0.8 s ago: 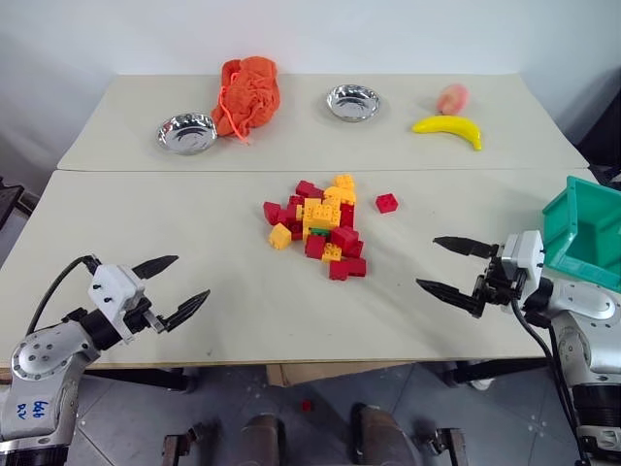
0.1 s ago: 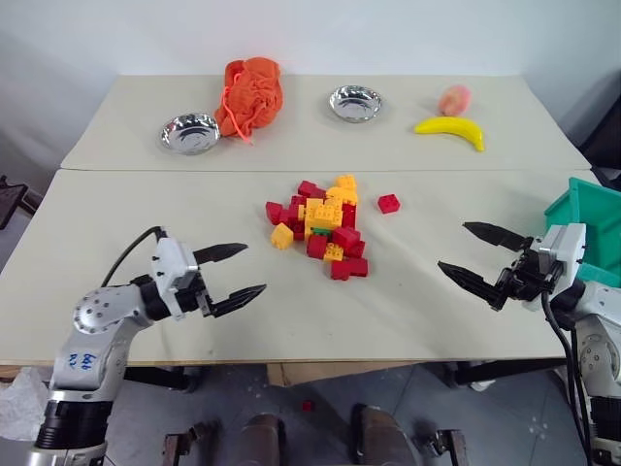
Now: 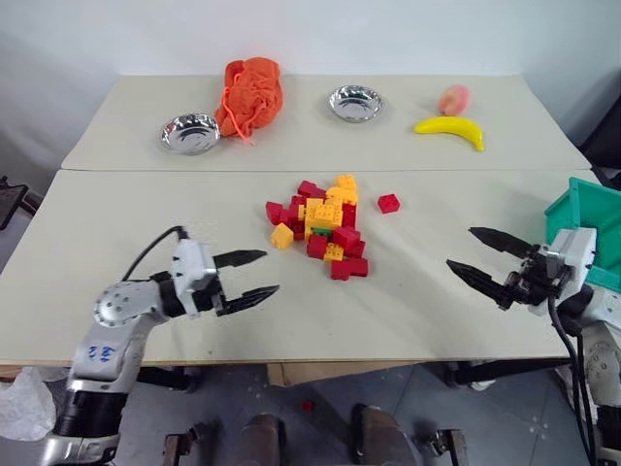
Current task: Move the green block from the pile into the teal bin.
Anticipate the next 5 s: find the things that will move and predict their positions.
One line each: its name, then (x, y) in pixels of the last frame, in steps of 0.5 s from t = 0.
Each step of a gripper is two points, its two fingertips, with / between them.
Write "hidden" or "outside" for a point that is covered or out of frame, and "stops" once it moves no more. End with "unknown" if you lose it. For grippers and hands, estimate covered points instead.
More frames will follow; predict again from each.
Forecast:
green block: (321, 227) (329, 228) (328, 226) (328, 224) (327, 224) (324, 224) (320, 224) (314, 223) (309, 223) (305, 226) (331, 199)
long yellow block: (327, 216) (335, 217) (320, 195) (301, 175) (291, 174) (289, 174) (285, 174) (277, 174) (272, 175) (269, 175) (274, 174)
sloped red block: (346, 237) (354, 237) (351, 236) (348, 236) (416, 235) (409, 236) hidden (393, 234) (390, 234) (386, 234) (393, 233)
curved yellow block: (342, 196) (350, 197) (347, 196) (344, 196) (354, 198) (351, 197) (346, 196) (331, 193) (321, 191) (316, 190) (329, 190)
square red block: (317, 247) (324, 246) (324, 246) (323, 246) (322, 246) (319, 246) (315, 246) (309, 246) (303, 250) (296, 256) (301, 255)
left gripper: (268, 252)/(280, 285) (320, 263)/(320, 266) (316, 219)/(317, 222) (326, 196)/(327, 200) (360, 259)/(360, 262) (275, 247)/(289, 276) (244, 243)/(265, 282) (246, 247)/(268, 285) (248, 250)/(269, 288) (250, 250)/(272, 289) (268, 242)/(288, 284)
right gripper: (469, 229)/(446, 260) (464, 263)/(458, 272) (470, 252)/(449, 277) (470, 244)/(438, 282) (460, 243)/(430, 282) (402, 228)/(383, 266) (349, 218)/(336, 251) (327, 206)/(311, 235) (318, 203)/(304, 235) (308, 211)/(298, 245) (334, 183)/(327, 213)

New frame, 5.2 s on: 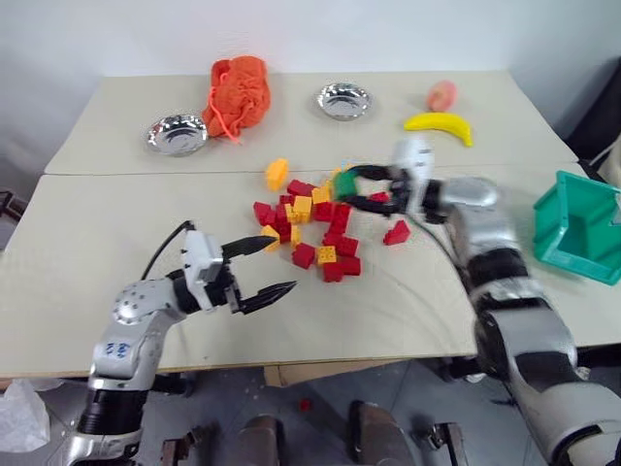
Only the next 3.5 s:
green block: (344, 184) (607, 163) hidden (614, 241) (613, 245) (609, 249) (601, 252) (601, 251)
left gripper: (278, 238)/(297, 282) (327, 219)/(346, 265) (341, 220)/(359, 266) (329, 222)/(346, 268) (327, 222)/(343, 267) (325, 220)/(341, 266) (322, 219)/(339, 264) (319, 219)/(336, 266)
right gripper: (348, 169)/(342, 198) (600, 165)/(593, 173) outside (607, 213)/(606, 222) (611, 218)/(609, 229) (609, 220)/(610, 239) (601, 214)/(605, 256) (588, 187)/(597, 236)

